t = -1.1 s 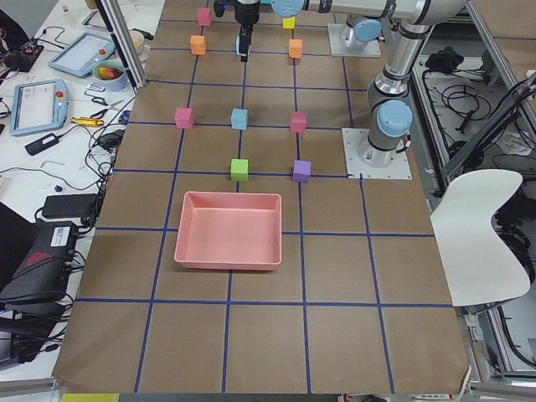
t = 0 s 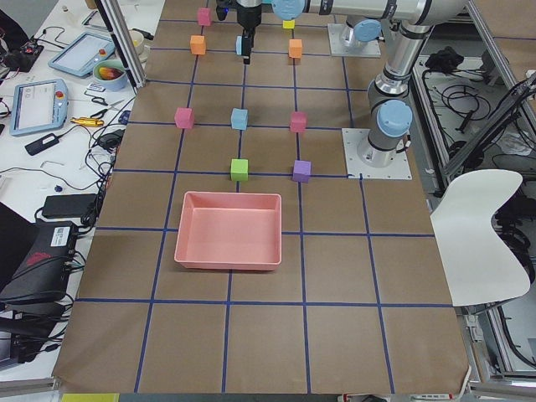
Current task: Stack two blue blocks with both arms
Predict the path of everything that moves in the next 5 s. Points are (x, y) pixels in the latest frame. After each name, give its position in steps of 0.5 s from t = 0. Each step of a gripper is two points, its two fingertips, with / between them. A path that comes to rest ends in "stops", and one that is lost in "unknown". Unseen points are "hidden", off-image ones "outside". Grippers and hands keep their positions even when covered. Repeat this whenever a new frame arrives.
light blue block: (240, 119) (240, 119) (240, 119) (240, 119) (240, 119) (240, 119) (240, 120) (239, 119) (238, 119) (235, 116) (229, 108)
robot's left gripper: (247, 66)/(250, 50) (243, 78)/(246, 62) (238, 103)/(241, 88) (240, 121)/(243, 106) (239, 126)/(243, 111) (239, 127)/(242, 113) (240, 127)/(242, 115) (240, 125)/(242, 117) (240, 125)/(241, 117) (237, 122)/(239, 114) (230, 113)/(232, 105)
robot's right gripper: outside (256, 2)/outside (239, 28)/(241, 17) (236, 44)/(238, 33) (239, 49)/(241, 38) (243, 52)/(245, 43) (241, 51)/(242, 44) (242, 63)/(243, 56) (244, 78)/(245, 71) (244, 84)/(245, 76) (244, 86)/(245, 79)

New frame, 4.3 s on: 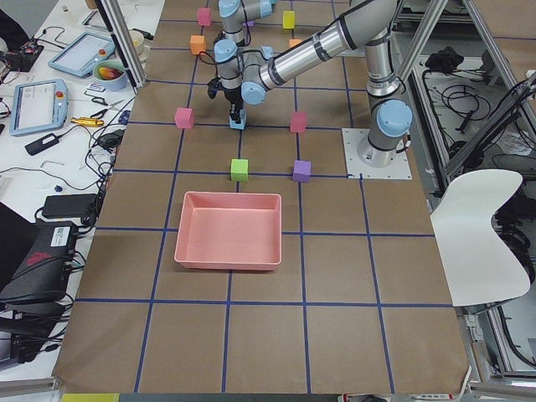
light blue block: (238, 119) (232, 111) (226, 104) (224, 99) (229, 91) (237, 79) (243, 70) stops
robot's left gripper: (239, 124)/(240, 116) (233, 118)/(235, 110) (227, 108)/(229, 100) (225, 104)/(228, 96) (229, 97)/(231, 89) (238, 83)/(239, 76) (245, 75)/(245, 67) (245, 74)/(244, 66) (245, 75)/(244, 67) (245, 76)/(244, 69) (243, 77)/(242, 64)
robot's right gripper: (244, 82)/(245, 75) (244, 85)/(245, 78) (245, 87)/(245, 80) (242, 86)/(244, 74) (234, 56)/(237, 45) (246, 19)/(248, 8) (258, 4)/outside (262, 1)/outside outside outside outside

